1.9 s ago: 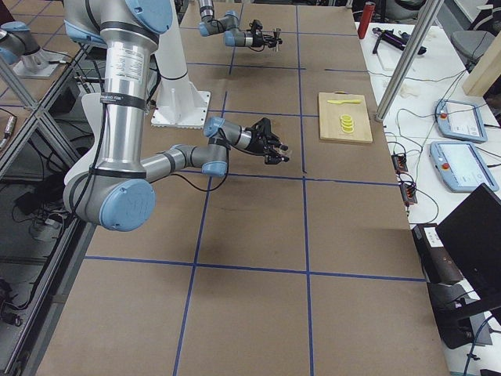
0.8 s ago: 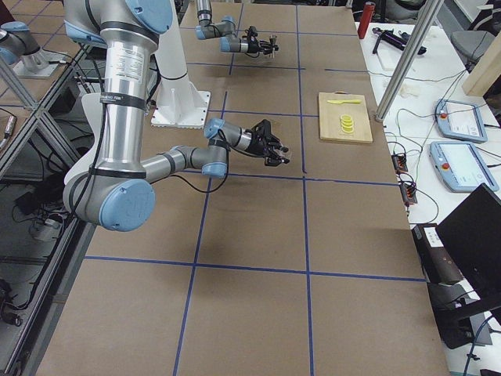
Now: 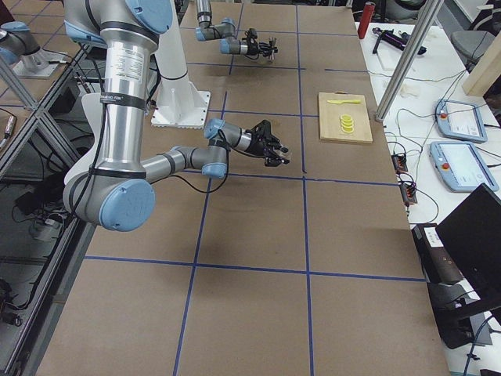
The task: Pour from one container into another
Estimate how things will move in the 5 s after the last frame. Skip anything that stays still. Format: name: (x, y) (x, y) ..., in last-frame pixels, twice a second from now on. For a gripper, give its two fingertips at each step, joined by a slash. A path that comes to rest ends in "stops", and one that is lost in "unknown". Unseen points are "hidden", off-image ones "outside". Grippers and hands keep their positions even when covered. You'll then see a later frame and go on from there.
small clear glass cup: (286, 155) (286, 155) (286, 155) (286, 155) (286, 156) (287, 156) (287, 157) (284, 159) (277, 164) (270, 168) (264, 173)
robot's left gripper: (277, 52)/(278, 54) (277, 53)/(278, 55) (277, 53)/(278, 56) (277, 53)/(278, 56) (275, 52)/(278, 57) (273, 50)/(276, 57) (269, 48)/(272, 57) (261, 49)/(263, 58) (255, 48)/(255, 58) (252, 46)/(250, 56) (254, 42)/(251, 52)
robot's right gripper: (288, 153)/(289, 163) (288, 153)/(289, 163) (288, 153)/(289, 163) (288, 153)/(289, 163) (288, 153)/(289, 163) (288, 154)/(289, 164) (289, 154)/(289, 164) (289, 158)/(290, 168) (283, 164)/(283, 173) (272, 167)/(273, 176) (268, 170)/(269, 178)

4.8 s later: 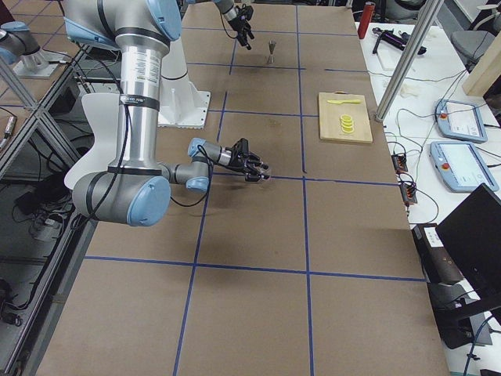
robot's left gripper: (254, 43)/(251, 53) (256, 41)/(252, 51) (257, 38)/(254, 48) (258, 37)/(254, 47) (258, 38)/(254, 46) (261, 33)/(255, 42) (263, 29)/(256, 37) (264, 31)/(256, 39) (273, 21)/(264, 30) (294, 11)/(284, 21) (304, 9)/(296, 17)
robot's right gripper: (269, 169)/(269, 178) (267, 170)/(268, 181) (265, 167)/(266, 183) (264, 168)/(265, 184) (262, 171)/(263, 187) (255, 174)/(256, 191) (245, 173)/(247, 189) (232, 161)/(235, 179) (227, 143)/(229, 161) (237, 136)/(238, 156) (258, 142)/(263, 162)

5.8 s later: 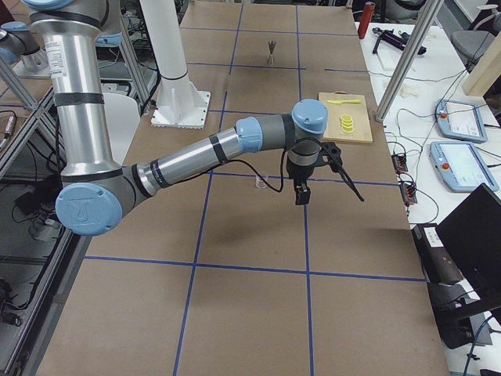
robot's left gripper: outside/(305, 6) outside/(297, 2) outside/(291, 3) outside/(290, 3) outside/(290, 3) outside/(290, 3) outside/(291, 3) outside/(290, 3) outside/(286, 4) stops
robot's right gripper: (292, 180)/(298, 203) (292, 195)/(294, 220) (294, 204)/(294, 230) (292, 227)/(292, 255) (292, 231)/(290, 260) stops

